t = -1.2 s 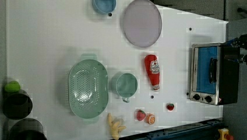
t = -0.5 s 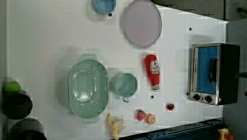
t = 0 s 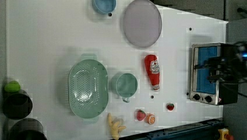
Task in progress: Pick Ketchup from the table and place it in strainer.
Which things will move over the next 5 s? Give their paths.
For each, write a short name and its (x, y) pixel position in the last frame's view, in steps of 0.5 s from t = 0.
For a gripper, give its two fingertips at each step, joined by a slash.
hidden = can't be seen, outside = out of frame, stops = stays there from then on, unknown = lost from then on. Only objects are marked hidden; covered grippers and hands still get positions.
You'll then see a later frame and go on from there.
red plush ketchup bottle: (152, 71) (152, 71) (152, 71) (152, 71) (153, 70) (161, 68) (186, 67) (190, 65) (161, 70) (126, 78) (98, 85)
black robot gripper: (194, 67)/(208, 78) (174, 72)/(188, 72) (165, 63)/(178, 65) (149, 73)/(162, 73) (146, 76)/(158, 75) (154, 73)/(166, 73) (177, 73)/(191, 73) (178, 70)/(194, 71) (149, 76)/(165, 77) (115, 83)/(130, 84) (88, 89)/(103, 90)

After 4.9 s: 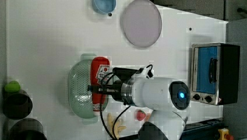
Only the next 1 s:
red plush ketchup bottle: (100, 84) (90, 90) (90, 93)
black robot gripper: (88, 89)/(103, 90) (87, 88)/(103, 89) (107, 82)/(122, 84)

